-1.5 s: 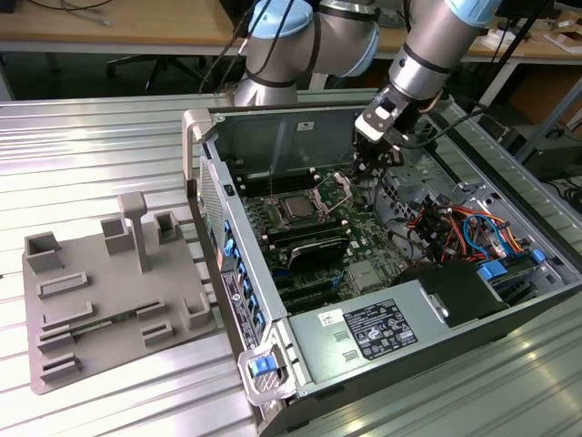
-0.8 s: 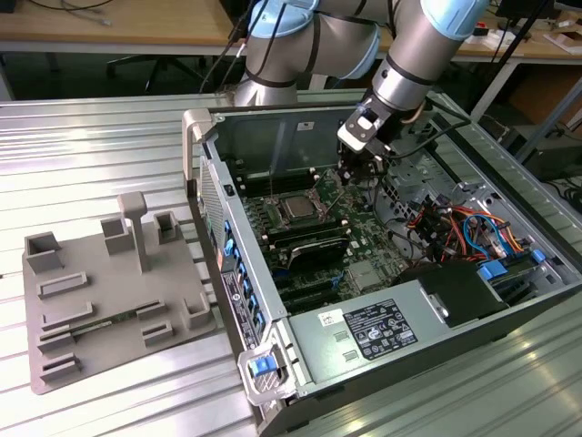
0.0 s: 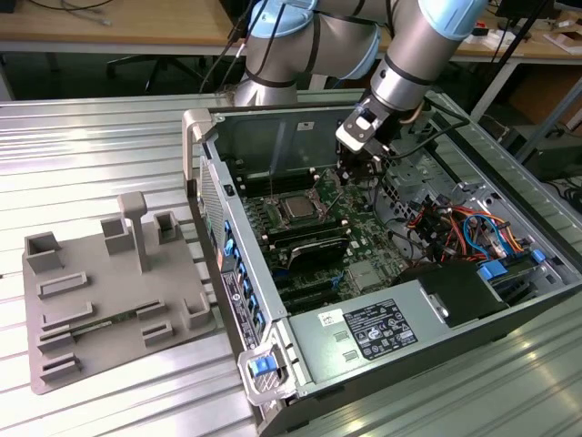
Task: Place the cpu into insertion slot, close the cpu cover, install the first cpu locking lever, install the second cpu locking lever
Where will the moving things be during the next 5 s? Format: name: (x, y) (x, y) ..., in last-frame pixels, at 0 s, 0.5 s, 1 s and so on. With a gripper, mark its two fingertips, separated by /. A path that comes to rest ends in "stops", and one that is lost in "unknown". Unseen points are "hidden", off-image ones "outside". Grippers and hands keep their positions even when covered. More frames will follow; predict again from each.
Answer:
metal cpu socket cover: (328, 191) (328, 191) (328, 191) (327, 191) (327, 191) (326, 191) (326, 191) (326, 191) (325, 191) (322, 191) (306, 204)
gripper: (339, 182)/(339, 182) (338, 183)/(338, 182) (337, 183)/(337, 183) (336, 183)/(336, 183) (336, 183)/(336, 183) (335, 184)/(335, 183) (335, 184)/(335, 184) (334, 185)/(334, 184) (333, 185)/(333, 185) (328, 186)/(328, 186) (325, 186)/(325, 186)

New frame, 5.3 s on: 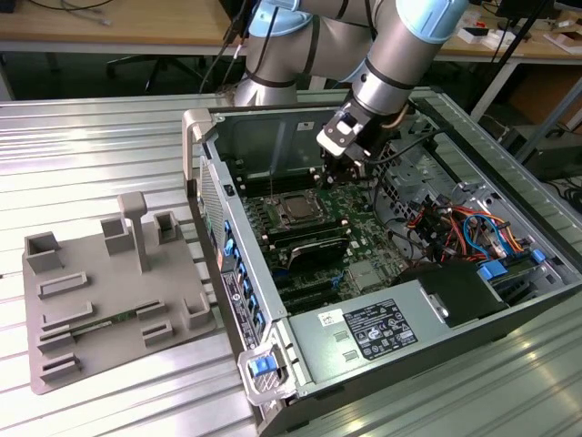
gripper: (324, 187)/(324, 186) (321, 187)/(320, 187) (317, 188)/(317, 188) (314, 189)/(313, 189) (307, 192)/(306, 192) (305, 194)/(305, 194) (304, 195)/(304, 194) (303, 196)/(302, 195) (301, 197)/(301, 197) stops

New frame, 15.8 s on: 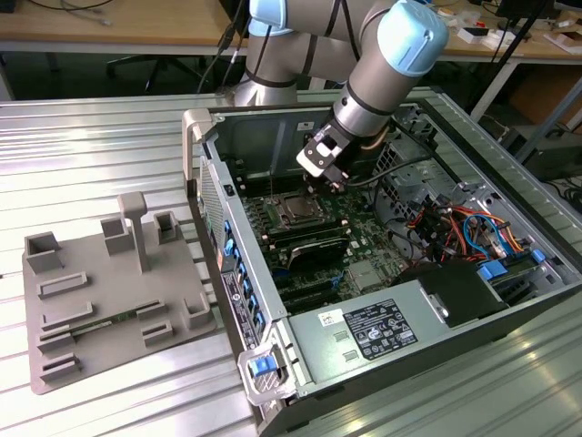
gripper: (305, 193)/(305, 193) (304, 191)/(304, 191) (304, 190)/(304, 189) (303, 189)/(303, 188) (303, 187)/(303, 187) (302, 186)/(302, 186) (302, 185)/(302, 185) (301, 184)/(301, 184) stops

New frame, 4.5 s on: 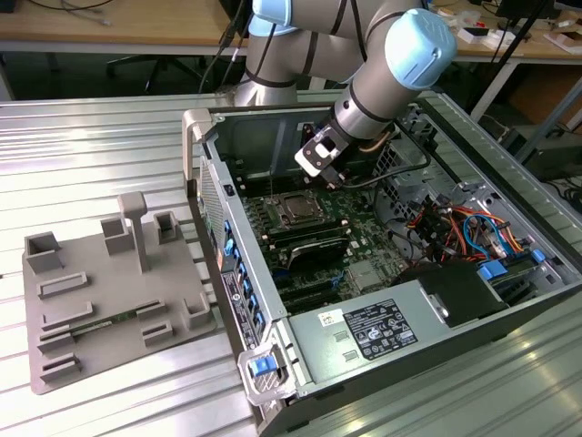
gripper: (301, 182)/(301, 181) (300, 180)/(300, 180) (300, 179)/(300, 179) (300, 178)/(299, 177) (299, 176)/(299, 176) (299, 175)/(299, 175) (298, 173)/(298, 173) (298, 172)/(298, 172) (297, 171)/(297, 170) stops

